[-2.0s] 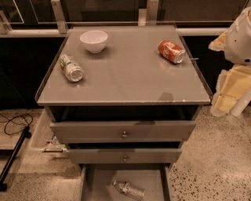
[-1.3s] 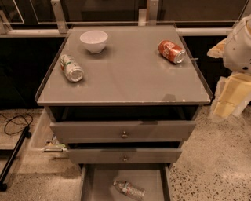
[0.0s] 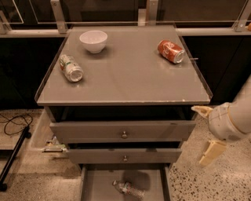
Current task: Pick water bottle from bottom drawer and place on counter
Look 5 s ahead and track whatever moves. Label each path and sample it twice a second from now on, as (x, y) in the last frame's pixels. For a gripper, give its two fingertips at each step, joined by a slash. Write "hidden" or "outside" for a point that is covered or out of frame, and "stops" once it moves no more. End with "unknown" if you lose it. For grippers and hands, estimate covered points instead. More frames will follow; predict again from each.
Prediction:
robot gripper: (191, 108)/(200, 165) (188, 124)/(196, 177) (185, 136)/(193, 187) (177, 153)/(180, 197) (168, 166)/(168, 199) (163, 172)/(163, 199) (161, 175)/(160, 199) (151, 174)/(150, 199) (141, 170)/(139, 199) (140, 169)/(138, 199) (144, 171)/(141, 199)

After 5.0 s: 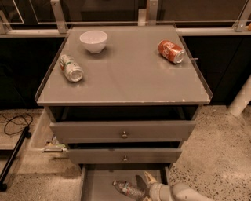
robot gripper: (144, 171)/(141, 199) (141, 178)/(138, 199) (137, 182)/(135, 199) (134, 178)/(132, 199) (135, 176)/(132, 199) (137, 176)/(132, 199) (137, 177)/(131, 199) (133, 182)/(128, 199) (132, 184)/(128, 199) (132, 185)/(129, 198) (133, 185)/(130, 197)

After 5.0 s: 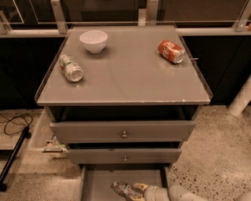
clear plastic water bottle: (130, 191) (139, 188) (149, 185) (156, 176) (164, 168) (168, 166) (177, 158) (179, 149) (172, 130) (165, 114) (156, 104)
robot gripper: (133, 185)/(130, 197) (143, 182)/(140, 195) (152, 178)/(149, 192) (160, 170)/(157, 185) (167, 161)/(166, 177) (171, 159)/(169, 175) (182, 150)/(179, 170) (184, 139)/(182, 161) (177, 119)/(176, 142) (168, 102)/(170, 125) (159, 92)/(161, 114)

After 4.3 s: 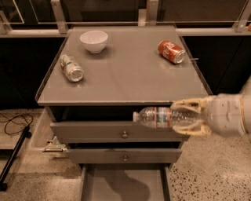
clear plastic water bottle: (168, 117) (159, 108) (150, 98) (142, 87) (139, 74) (136, 62) (137, 61) (141, 66) (142, 68) stops
robot gripper: (171, 105)/(173, 128) (162, 96)/(164, 118) (153, 86)/(155, 107) (146, 76)/(148, 96) (143, 64)/(144, 82) (140, 52)/(140, 69) (141, 52)/(140, 67) (144, 57)/(143, 71) (145, 58)/(144, 72) (145, 59)/(143, 74) (145, 59)/(143, 78)

